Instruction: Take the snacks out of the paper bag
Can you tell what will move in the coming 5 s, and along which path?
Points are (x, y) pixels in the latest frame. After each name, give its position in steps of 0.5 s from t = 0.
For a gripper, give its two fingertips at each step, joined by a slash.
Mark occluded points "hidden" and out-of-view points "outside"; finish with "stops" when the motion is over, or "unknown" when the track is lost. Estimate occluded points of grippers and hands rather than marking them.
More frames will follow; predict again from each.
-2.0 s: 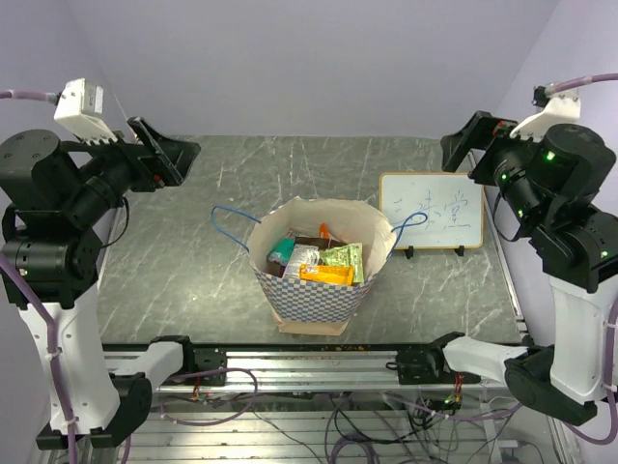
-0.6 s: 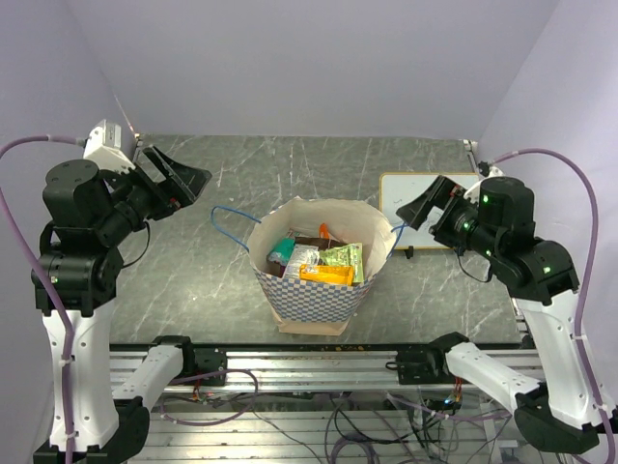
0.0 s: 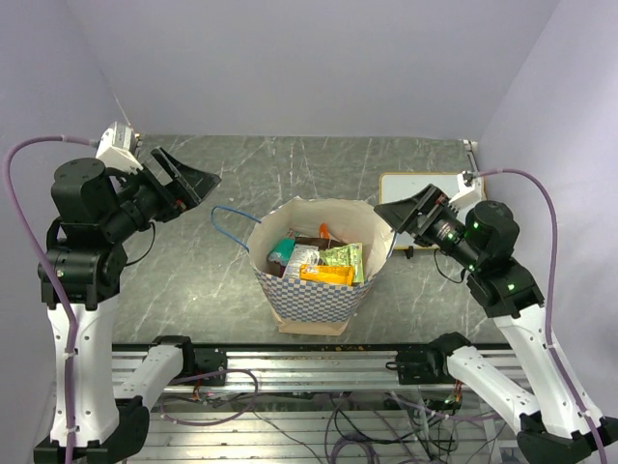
checkered paper bag: (320, 263) (319, 263) (316, 262) (314, 260) (319, 260) (330, 258) (331, 256) (330, 257) (328, 257) (334, 252) (340, 244)
yellow snack packet: (326, 275) (326, 275) (326, 275) (322, 269) hidden (350, 269) (340, 272) (326, 276) (312, 280) (319, 279) (330, 278)
green snack packet: (342, 261) (342, 261) (342, 261) (337, 254) (341, 251) (354, 249) (347, 250) (326, 252) (305, 254) (305, 255) (308, 259)
brown chip bag: (309, 258) (309, 258) (309, 258) (307, 255) (314, 254) (329, 256) (335, 257) (338, 257) (341, 258) (343, 253) (343, 247)
robot's left gripper: (194, 190)/(219, 177) (196, 195)/(220, 183) (198, 199)/(220, 185) (203, 199)/(222, 184) (211, 208)/(230, 189) (214, 209)/(233, 190) (223, 213)/(240, 196) (219, 211)/(239, 197) (222, 239)/(248, 228) (256, 255)/(264, 253) (275, 266)/(275, 266)
robot's right gripper: (377, 206)/(396, 217) (374, 200)/(388, 206) (366, 203)/(371, 205) (382, 188)/(382, 188) (403, 195)/(403, 195) (409, 181)/(409, 181) (346, 191)/(346, 191) (319, 185)/(319, 185) (342, 193)/(343, 192) (365, 179)/(365, 179) (370, 151)/(371, 151)

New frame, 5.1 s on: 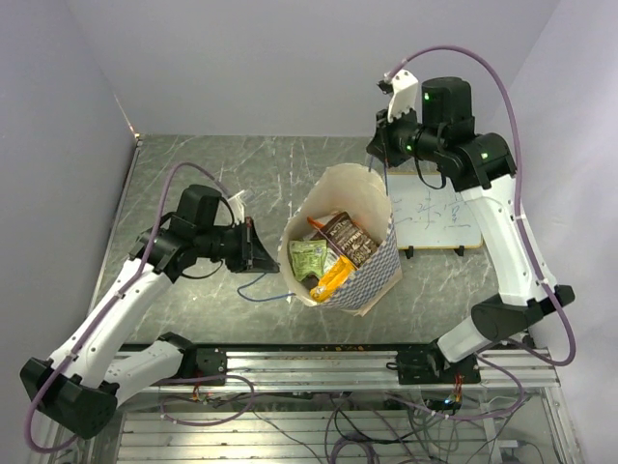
checkered paper bag: (341, 243) (336, 242) (328, 253) (325, 258) (326, 257) stops
yellow snack packet: (332, 278) (331, 280) (327, 289) (324, 296) (326, 293) (328, 289) (320, 267) (300, 211) (246, 156) (215, 153) (185, 165)
green snack packet: (308, 259) (303, 263) (296, 272) (294, 280) (295, 280) (297, 280) (295, 275) stops
brown chip bag: (343, 246) (342, 248) (336, 255) (336, 261) (337, 262) (339, 264) (343, 265) (338, 259) stops
robot's left gripper: (279, 269)/(279, 269) (268, 275)/(279, 274) (287, 244)/(297, 247) (324, 268)/(339, 277) (318, 276)/(338, 288) (338, 275)/(341, 277) (334, 253)/(334, 253) (310, 198)/(310, 198) (249, 135)/(249, 135) (207, 137)/(207, 137) (175, 155)/(175, 155)
robot's right gripper: (368, 148)/(368, 148) (334, 174)/(334, 174) (328, 171)/(329, 171) (333, 164)/(333, 164) (335, 166)/(335, 166) (336, 169)/(337, 169) (339, 173)/(340, 172) (339, 171)/(339, 171) (337, 174)/(338, 174) (347, 176)/(347, 176) (349, 163)/(350, 163)

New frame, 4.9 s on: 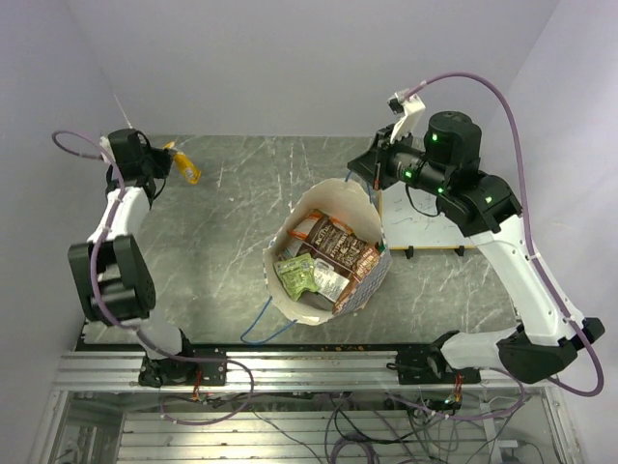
checkered paper bag: (326, 253) (331, 246) (332, 243) (334, 243) (340, 244) (339, 245) (329, 256) stops
yellow snack packet: (183, 164) (191, 174) (190, 180) stops
green snack packet: (296, 276) (300, 271) (301, 269) (302, 267) (306, 262) (305, 263) (300, 279) hidden hidden hidden (301, 288)
brown chip bag: (337, 261) (341, 256) (342, 254) (343, 253) (346, 250) (345, 251) (340, 262) (340, 265) stops
robot's left gripper: (175, 153)/(175, 153) (183, 166)/(183, 166) (179, 187)/(176, 169) (170, 178)/(172, 149) (199, 181)/(208, 153) (247, 217)/(262, 202) (309, 262)/(332, 260) (307, 272)/(333, 277) (291, 258)/(322, 270) (286, 251)/(316, 265) (299, 271)/(318, 279)
robot's right gripper: (349, 163)/(349, 163) (348, 162)/(349, 162) (348, 163)/(348, 163) (345, 172)/(345, 172) (341, 187)/(341, 187) (340, 189)/(341, 189) (328, 196)/(328, 196) stops

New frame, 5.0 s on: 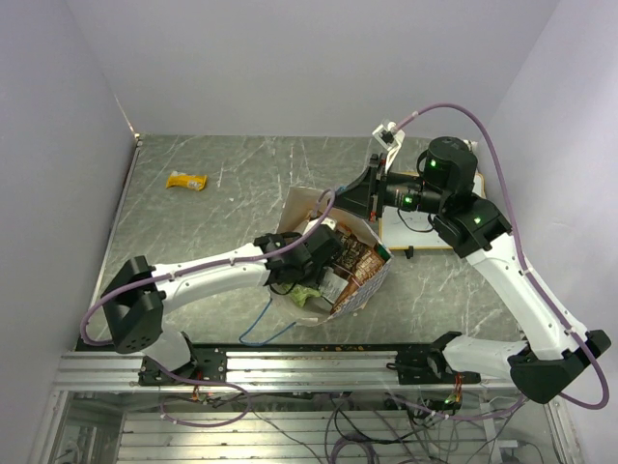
green snack packet: (301, 288) (304, 274) (309, 256) (298, 222) (249, 206) (200, 191) (177, 184) hidden hidden hidden hidden
robot's left gripper: (300, 273)/(316, 279) (309, 278)/(309, 278) (317, 261)/(317, 261) (305, 205)/(305, 205) (205, 143)/(205, 143) (191, 163)/(191, 163) (181, 177)/(181, 177) (174, 186)/(185, 173) (170, 164)/(187, 140) (213, 165)/(235, 151) (299, 235)/(320, 238)
robot's right gripper: (328, 201)/(328, 200) (328, 200)/(328, 200) (331, 194)/(332, 194) (335, 195)/(336, 195) (338, 193)/(339, 193) (341, 185)/(341, 185) (343, 178)/(343, 178) (338, 178)/(338, 178) (335, 176)/(335, 176) (323, 193)/(324, 193) (326, 193)/(326, 193)

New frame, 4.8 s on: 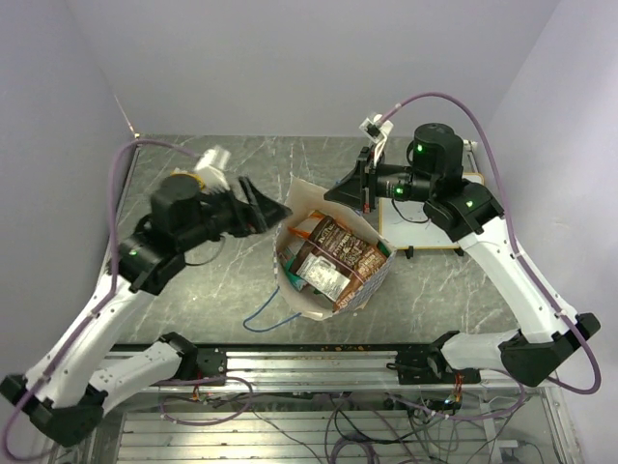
checkered paper bag: (329, 252) (325, 261) (324, 264) (326, 263) (326, 263) (327, 264) (327, 264) (326, 265) (326, 263) stops
brown chip bag: (336, 261) (337, 269) (337, 273) (337, 273) (337, 273) (338, 273) (336, 274) stops
robot's left gripper: (270, 214)/(291, 211) (321, 255)/(341, 263) (313, 242)/(340, 252) (315, 231)/(346, 241) (329, 232)/(356, 243) (345, 246)/(350, 249) (338, 249)/(338, 249) (320, 257)/(327, 259) (320, 240)/(352, 247) (318, 228)/(349, 232) (331, 236)/(331, 236)

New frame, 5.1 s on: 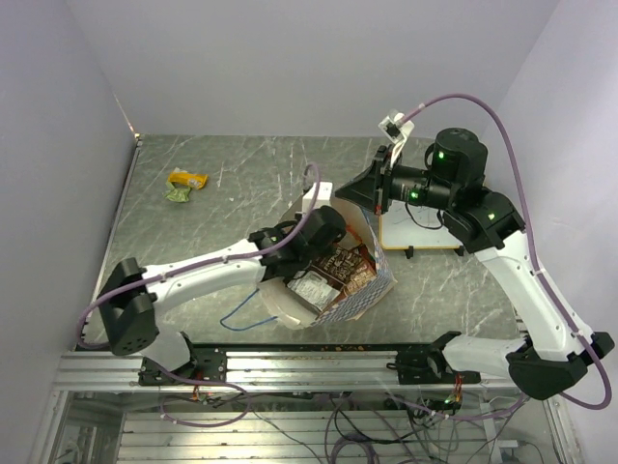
brown chip bag: (331, 274) (326, 270) (324, 254) (300, 199) (274, 161) (235, 151) (210, 189) (200, 223) (197, 239) (202, 242) (206, 245)
robot's left gripper: (327, 236)/(327, 236) (314, 224)/(314, 224) (302, 198)/(302, 198) (274, 138)/(274, 138) (220, 88)/(220, 88) (173, 79)/(173, 79) (181, 161)/(181, 161) (166, 220)/(166, 220) (152, 250)/(152, 250) (168, 266)/(168, 266) (157, 251)/(187, 233)

